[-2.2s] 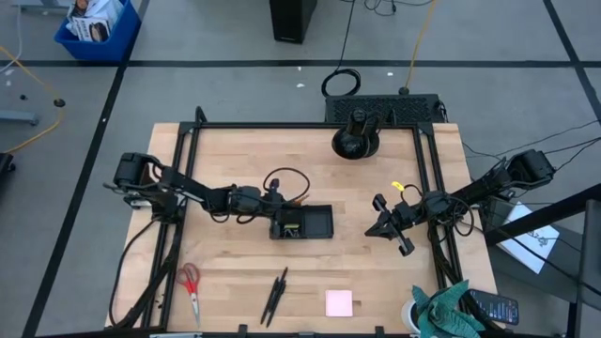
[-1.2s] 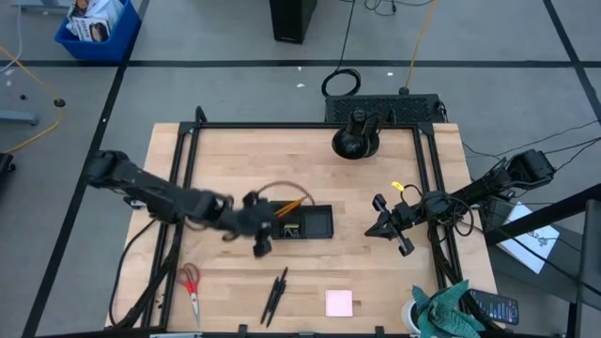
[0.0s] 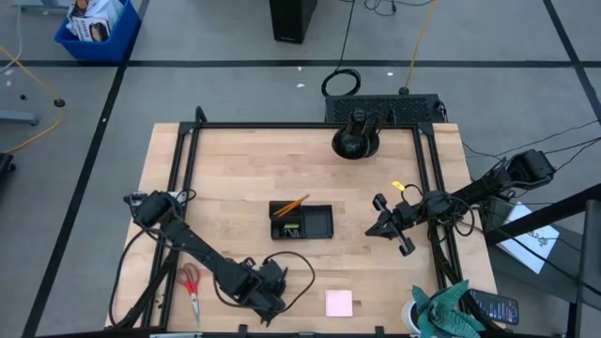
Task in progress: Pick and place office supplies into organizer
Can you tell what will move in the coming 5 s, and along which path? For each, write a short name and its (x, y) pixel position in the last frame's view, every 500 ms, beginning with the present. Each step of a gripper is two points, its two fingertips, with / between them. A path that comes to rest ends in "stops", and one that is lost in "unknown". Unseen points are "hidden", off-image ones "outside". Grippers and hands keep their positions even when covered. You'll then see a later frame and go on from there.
black pen: (269, 300) (272, 302) (272, 302) (270, 301) (269, 300) (271, 301) (273, 302) (273, 301) (269, 293) (256, 246) (269, 229)
black pen: (278, 289) (281, 291) (283, 292) (283, 292) (283, 292) (287, 294) (291, 296) stops
robot's left gripper: (270, 286)/(273, 290) (270, 289)/(273, 292) (269, 283)/(271, 287) (273, 293)/(276, 297) (274, 297)/(276, 300) (263, 291)/(265, 295) (263, 284)/(264, 288) (266, 286)/(266, 288) (275, 263)/(276, 265) (289, 212)/(289, 213) (299, 203)/(299, 204)

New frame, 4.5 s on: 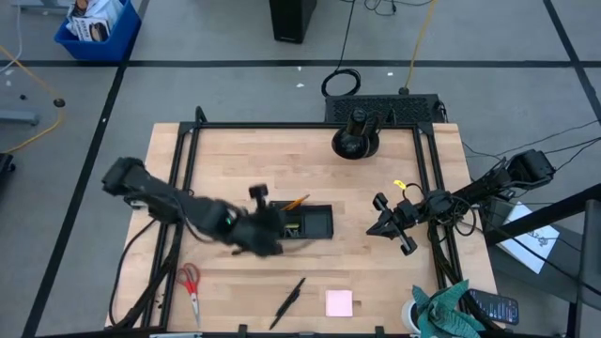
black pen: (256, 246) (269, 229) (281, 211) (285, 207) stops
robot's left gripper: (289, 212)/(289, 213) (299, 203)/(299, 204) (296, 207)/(296, 208) (293, 208)/(294, 209) (292, 200)/(294, 210) (296, 247)/(298, 252) (302, 270)/(308, 280) (297, 273)/(304, 284) (294, 278)/(301, 290) (298, 280)/(299, 281) (300, 277)/(300, 277)

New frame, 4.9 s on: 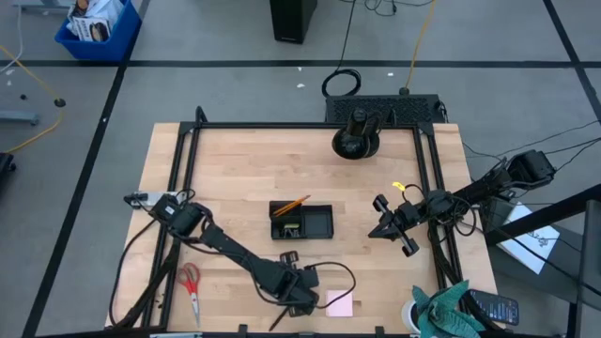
black pen: (295, 298) (291, 272) (287, 246) hidden (284, 206) (288, 202) (289, 200) (287, 201) stops
robot's left gripper: (299, 278)/(299, 279) (309, 267)/(309, 268) (326, 248)/(326, 248) (310, 217)/(310, 219) (303, 209)/(303, 211) (306, 203)/(306, 205) (302, 198)/(302, 200) (299, 199)/(299, 201) (291, 200)/(292, 202) (294, 196)/(295, 205) (278, 180)/(278, 181)

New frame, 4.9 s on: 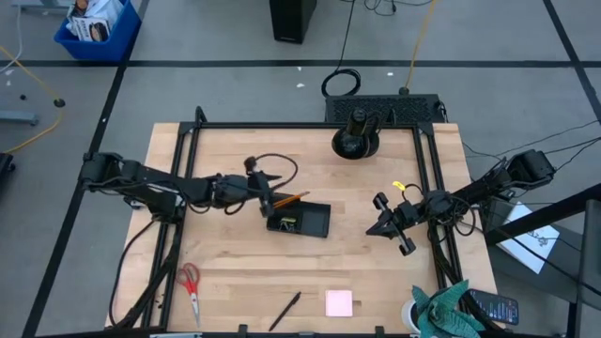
black pen: (285, 202) (285, 204) (285, 206) (285, 208) (285, 208) (285, 208) (285, 221) (285, 222) (287, 216) (288, 211) (289, 206)
black pen: (284, 202) (284, 204) (284, 206) (285, 208) (285, 208) (285, 208) (284, 221) (284, 222) (286, 216) (287, 211) (288, 206)
black desk organizer: (299, 217) (300, 218) (301, 219) (301, 221) (301, 221) (301, 221) (303, 229) (304, 230) (305, 226) (306, 221) (306, 217)
yellow pencils: (290, 200) (290, 202) (291, 204) (291, 206) (291, 206) (291, 206) (290, 218) (290, 220) (291, 215) (293, 209) (295, 204)
robot's left gripper: (283, 177)/(285, 182) (267, 181)/(267, 181) (274, 187)/(274, 188) (275, 199)/(275, 200) (273, 190)/(273, 191) (273, 200)/(273, 200) (279, 236)/(279, 236) (291, 266)/(291, 266) (286, 260)/(286, 260) (285, 247)/(285, 247) (285, 240)/(285, 240)

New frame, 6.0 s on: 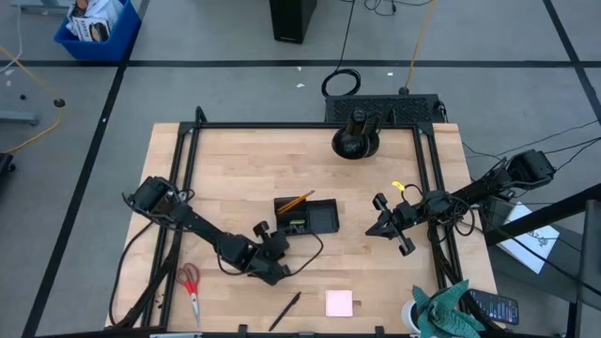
robot's left gripper: (289, 245)/(289, 245) (286, 237)/(286, 238) (288, 255)/(288, 255) (288, 302)/(288, 302) (289, 308)/(291, 313) (293, 291)/(300, 305) (283, 286)/(291, 299) (278, 279)/(284, 294) (292, 297)/(296, 313) (296, 305)/(299, 321) (290, 299)/(292, 315)

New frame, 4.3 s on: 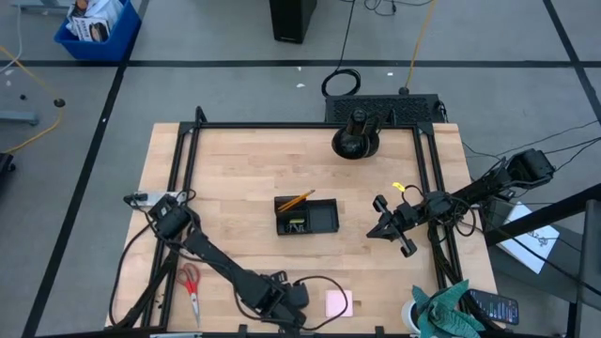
black pen: (284, 313) (283, 313) (283, 314) (283, 297) (284, 276) (280, 210) (285, 200) (288, 201) stops
robot's left gripper: (293, 301)/(296, 318) (293, 302)/(296, 318) (290, 303)/(291, 312) (297, 302)/(297, 304) (308, 242)/(308, 243) (305, 207)/(305, 208) (299, 196)/(299, 196) (300, 198)/(301, 199) (300, 201)/(301, 202) (299, 199)/(301, 205) (301, 195)/(303, 204)

